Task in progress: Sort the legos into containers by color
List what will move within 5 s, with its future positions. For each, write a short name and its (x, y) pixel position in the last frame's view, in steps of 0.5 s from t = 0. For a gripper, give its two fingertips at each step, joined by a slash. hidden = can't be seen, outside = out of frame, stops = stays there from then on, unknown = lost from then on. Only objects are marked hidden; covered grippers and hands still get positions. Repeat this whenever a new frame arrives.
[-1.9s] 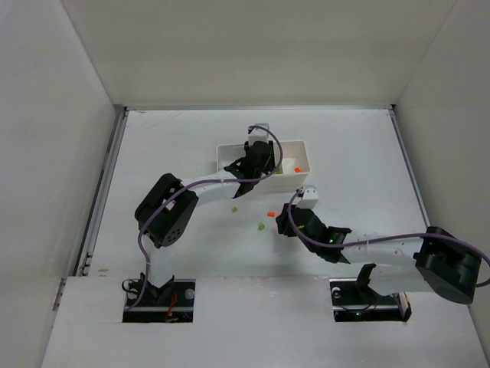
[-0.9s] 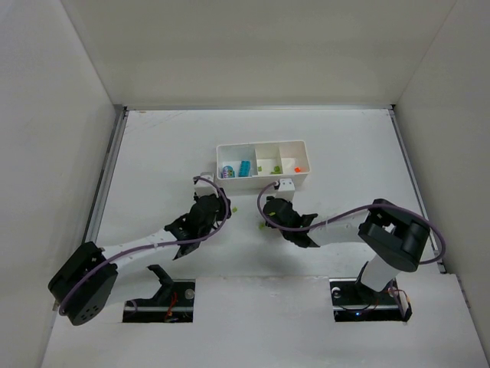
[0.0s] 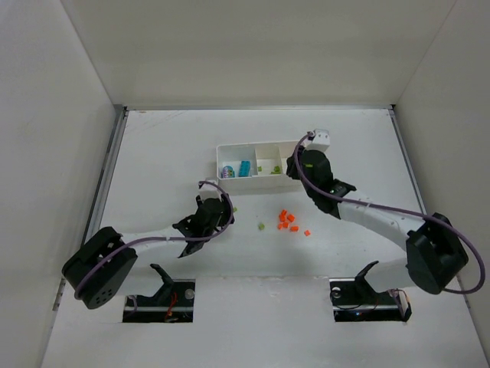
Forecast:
small green lego: (234, 209) hidden hidden hidden hidden hidden (269, 167) (269, 167) hidden hidden (269, 167)
small green lego: (261, 226) (261, 226) (261, 226) (261, 226) (261, 226) (261, 226) (261, 226) hidden hidden hidden (263, 173)
robot's left gripper: (219, 208)/(232, 208) (222, 209)/(234, 209) (230, 208)/(239, 209) (235, 207)/(239, 207) (241, 198)/(245, 198) (261, 161)/(267, 161) (238, 166)/(249, 165) (202, 191)/(211, 188) (198, 196)/(208, 192) (200, 196)/(209, 193) (207, 195)/(216, 192)
robot's right gripper: (289, 160)/(294, 160) (287, 156)/(300, 157) (279, 199)/(288, 198) (275, 217)/(284, 216) (273, 224)/(283, 222) (271, 230)/(280, 228) (261, 232)/(272, 229) (259, 227)/(263, 226) (261, 185)/(265, 185) (262, 162)/(273, 161) (266, 185)/(277, 184)

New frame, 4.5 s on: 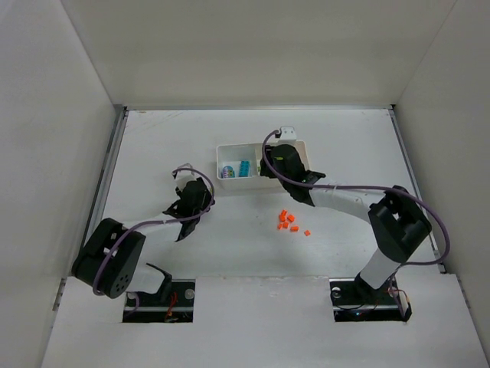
robot's left gripper: (200, 196)/(209, 193) (207, 194)/(216, 192) (211, 190)/(215, 189) (220, 193)/(224, 193) (261, 159)/(265, 158) (261, 166)/(274, 165) (244, 193)/(256, 194) (253, 216)/(265, 219) (255, 221)/(266, 224) stops
robot's right gripper: (262, 162)/(273, 161) (266, 185)/(277, 184) (268, 194)/(279, 193) (275, 213)/(284, 212) (297, 220)/(300, 221) (303, 227)/(312, 230) (289, 230)/(301, 232) (288, 221)/(298, 223) (285, 222)/(295, 224) (290, 224)/(297, 225) (285, 227)/(295, 228)

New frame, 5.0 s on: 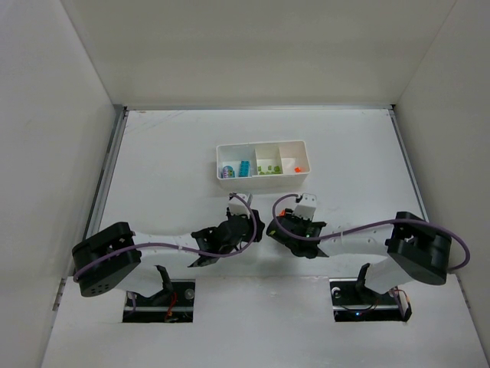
robot's left gripper: (252, 221)/(264, 224) (252, 221)/(263, 223) (252, 221)/(263, 223) (257, 226)/(267, 228) (264, 228)/(273, 230) (268, 226)/(276, 229) (270, 223)/(276, 225) (271, 222)/(274, 223) (264, 219)/(267, 220) stops
robot's right gripper: (286, 227)/(296, 228) (283, 228)/(293, 229) (282, 237)/(289, 237) (291, 219)/(295, 220) (296, 154)/(299, 155) (294, 158)/(306, 160) (305, 210)/(308, 211) (302, 231)/(314, 234) (300, 231)/(308, 234) (303, 230)/(311, 234) (305, 227)/(309, 229)

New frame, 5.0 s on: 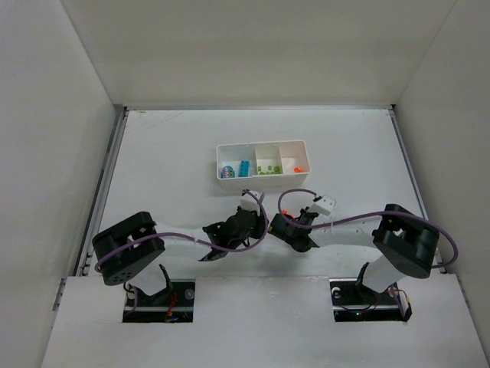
robot's right gripper: (305, 227)/(308, 229) (301, 227)/(304, 228) (293, 228)/(305, 231) (291, 225)/(303, 227) (285, 229)/(295, 231) (289, 234)/(301, 236) (296, 233)/(307, 237) (294, 232)/(303, 235) (293, 235)/(301, 238) (296, 235)/(299, 236) (302, 218)/(305, 219)

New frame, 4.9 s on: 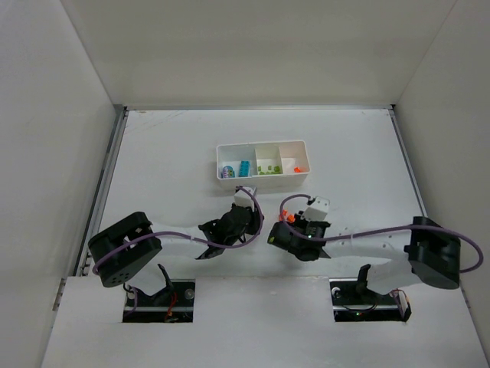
small orange lego: (263, 219) (264, 219) (264, 219) hidden hidden (293, 171) (293, 171) (293, 171) (293, 171) (293, 171) hidden
robot's left gripper: (260, 215)/(264, 216) (261, 217)/(264, 218) (264, 214)/(267, 216) (280, 165)/(284, 166) (286, 157)/(296, 159) (269, 179)/(280, 182) (252, 217)/(264, 221) (257, 223)/(270, 228) (262, 228)/(275, 233) (266, 227)/(279, 233) (272, 225)/(284, 231)
robot's right gripper: (298, 229)/(300, 230) (308, 164)/(310, 165) (292, 151)/(302, 154) (314, 175)/(317, 177) (306, 203)/(312, 204) (288, 218)/(298, 219) (284, 215)/(294, 215) (287, 214)/(295, 214) (286, 215)/(295, 215) (288, 217)/(293, 217) (292, 176)/(298, 177)

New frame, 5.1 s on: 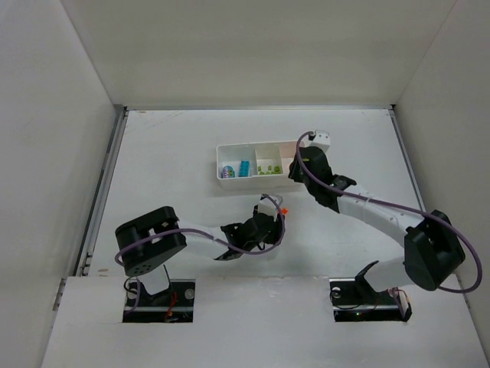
robot's left gripper: (273, 224)/(284, 229) (277, 223)/(283, 227) (280, 208)/(285, 210) (289, 160)/(300, 163) (273, 198)/(283, 201) (270, 214)/(280, 216) (277, 210)/(284, 211) (275, 209)/(280, 211) (292, 172)/(297, 173) (270, 167)/(286, 170) (232, 197)/(249, 199)
robot's right gripper: (292, 166)/(298, 167) (293, 170)/(306, 171) (309, 198)/(316, 200) (308, 204)/(314, 206) (307, 206)/(311, 207) (306, 206)/(310, 207) (306, 206)/(311, 207) (305, 206)/(311, 207) (306, 205)/(312, 207) (304, 206)/(311, 208) (284, 212)/(295, 214)

